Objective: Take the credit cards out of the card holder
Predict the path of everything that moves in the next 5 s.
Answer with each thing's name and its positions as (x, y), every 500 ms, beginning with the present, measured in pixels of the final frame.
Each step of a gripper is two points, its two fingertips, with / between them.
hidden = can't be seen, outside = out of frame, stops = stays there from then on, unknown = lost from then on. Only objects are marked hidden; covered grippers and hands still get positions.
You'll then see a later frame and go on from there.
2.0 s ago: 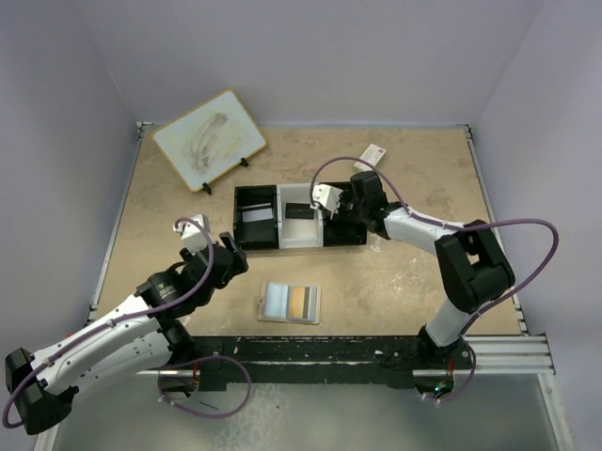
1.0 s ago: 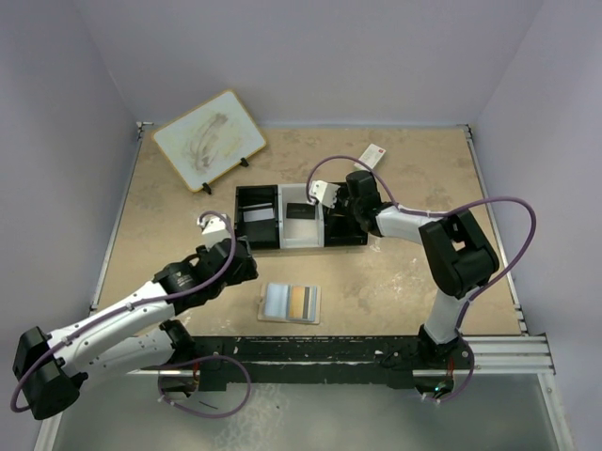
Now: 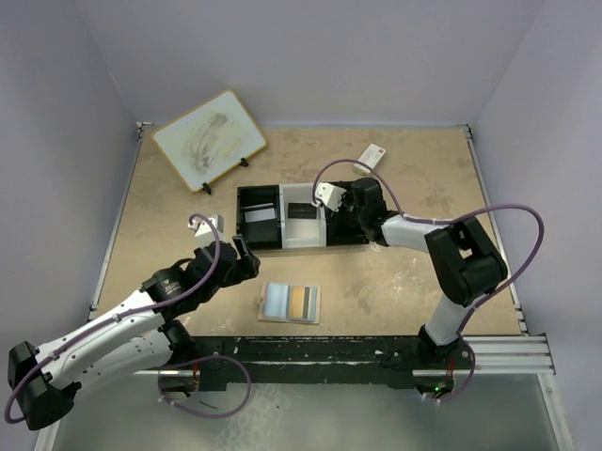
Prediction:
card holder: (290, 303) (290, 303) (290, 303) (288, 301) (286, 300) (291, 302) (310, 301) (317, 301) stops
gold card with black stripe: (301, 303) (301, 303) (301, 303) (299, 298) (296, 293) (294, 291) (303, 292) (305, 295) stops
robot's left gripper: (234, 267)/(257, 260) (253, 264)/(276, 260) (268, 268)/(291, 269) (275, 270)/(294, 273) (274, 276)/(293, 280) (272, 289)/(287, 290) (293, 311)/(305, 313) (290, 302)/(302, 304) (276, 286)/(294, 287) (292, 285)/(303, 287) (300, 287)/(303, 288)
robot's right gripper: (342, 209)/(349, 193) (344, 190)/(356, 183) (317, 297)/(325, 296) (302, 326)/(311, 326) (305, 298)/(314, 302) (308, 277)/(318, 280) (312, 283)/(323, 284) (314, 261)/(324, 261) (312, 293)/(318, 295) (314, 297)/(318, 298) (316, 290)/(317, 290)

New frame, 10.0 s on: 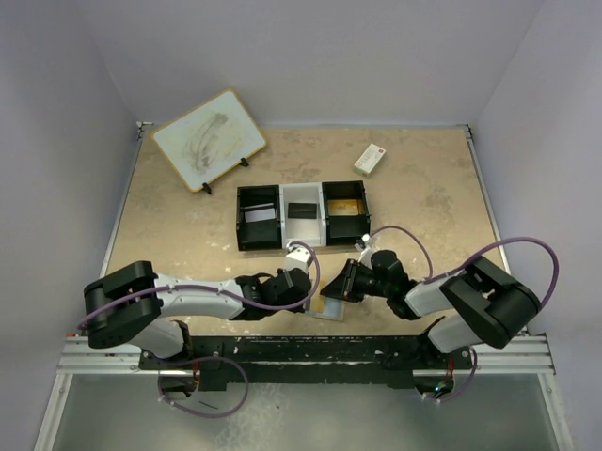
gold card with black stripe: (315, 295) (316, 295) (317, 295) (326, 285) (336, 275) (329, 290) (324, 295) (323, 296) (322, 298) (341, 256) (353, 230)
robot's left gripper: (304, 296)/(305, 297) (303, 296)/(305, 296) (305, 295)/(306, 296) (305, 295)/(306, 295) (302, 294)/(303, 295) (301, 295)/(302, 295) (300, 295)/(301, 295) (300, 295)/(301, 295) (300, 295)/(301, 295) (296, 286)/(307, 289) (267, 268)/(289, 270)
robot's right gripper: (321, 291)/(323, 292) (323, 292)/(323, 292) (322, 291)/(324, 292) (325, 287)/(325, 287) (344, 262)/(344, 262) (331, 285)/(331, 285) (321, 291)/(322, 291) (318, 292)/(319, 292) (319, 296)/(319, 296) (343, 251)/(343, 251) (358, 226)/(358, 226)

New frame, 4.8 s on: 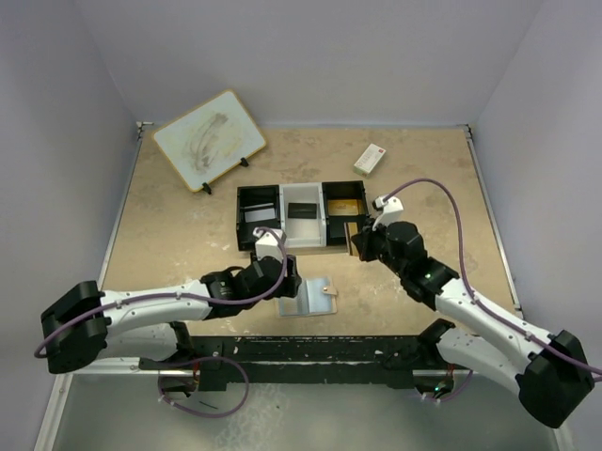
gold card with black stripe: (353, 239) (354, 211) (342, 205) hidden hidden hidden hidden hidden hidden hidden (345, 203)
robot's left gripper: (279, 275)/(299, 278) (230, 260)/(253, 256) (213, 241)/(241, 235) (188, 238)/(217, 230) stops
robot's right gripper: (352, 236)/(352, 236) (354, 208)/(354, 208) (341, 200)/(341, 200) (342, 207)/(342, 207) (346, 200)/(346, 200) (342, 194)/(342, 194) (342, 196)/(342, 196) (343, 199)/(343, 196) (344, 202)/(345, 193) (347, 207)/(348, 197) (344, 185)/(350, 179)

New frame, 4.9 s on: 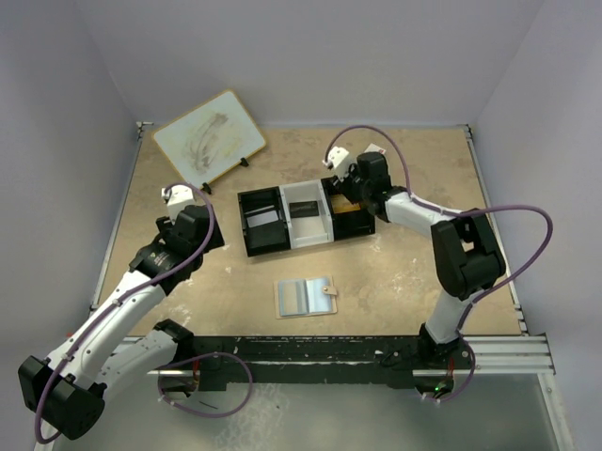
robot's left gripper: (185, 238)/(212, 231) (185, 238)/(213, 231) (185, 238)/(213, 231) (185, 238)/(213, 231) (186, 239)/(214, 232) (187, 239)/(214, 232) (183, 239)/(213, 231) (172, 236)/(202, 226) (172, 236)/(202, 226) (175, 236)/(205, 227) (186, 236)/(215, 228)
robot's right gripper: (345, 188)/(351, 181) (347, 198)/(348, 198) (348, 211)/(349, 211) (348, 207)/(349, 207) (342, 208)/(344, 208) (340, 204)/(343, 203) (347, 190)/(362, 188) (298, 251)/(318, 245) (281, 293)/(303, 285) (284, 295)/(303, 289) (285, 291)/(293, 289)

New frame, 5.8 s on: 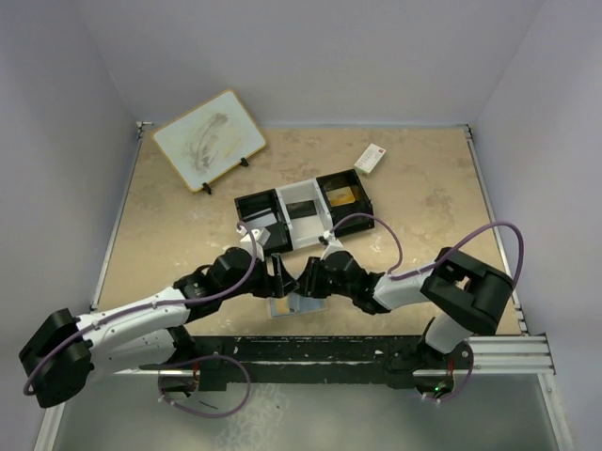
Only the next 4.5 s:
robot's left gripper: (279, 282)/(298, 285) (284, 287)/(301, 289) (286, 288)/(301, 290) (290, 297)/(302, 299) (298, 299)/(308, 301) (301, 291)/(314, 295) (248, 277)/(267, 275) (218, 275)/(244, 266) stops
robot's right gripper: (291, 287)/(296, 287) (292, 286)/(298, 287) (295, 287)/(302, 288) (299, 285)/(306, 286) (307, 276)/(324, 279) (311, 261)/(332, 264) (292, 278)/(308, 278) (279, 289)/(302, 284) (278, 291)/(299, 284) (278, 293)/(294, 287)

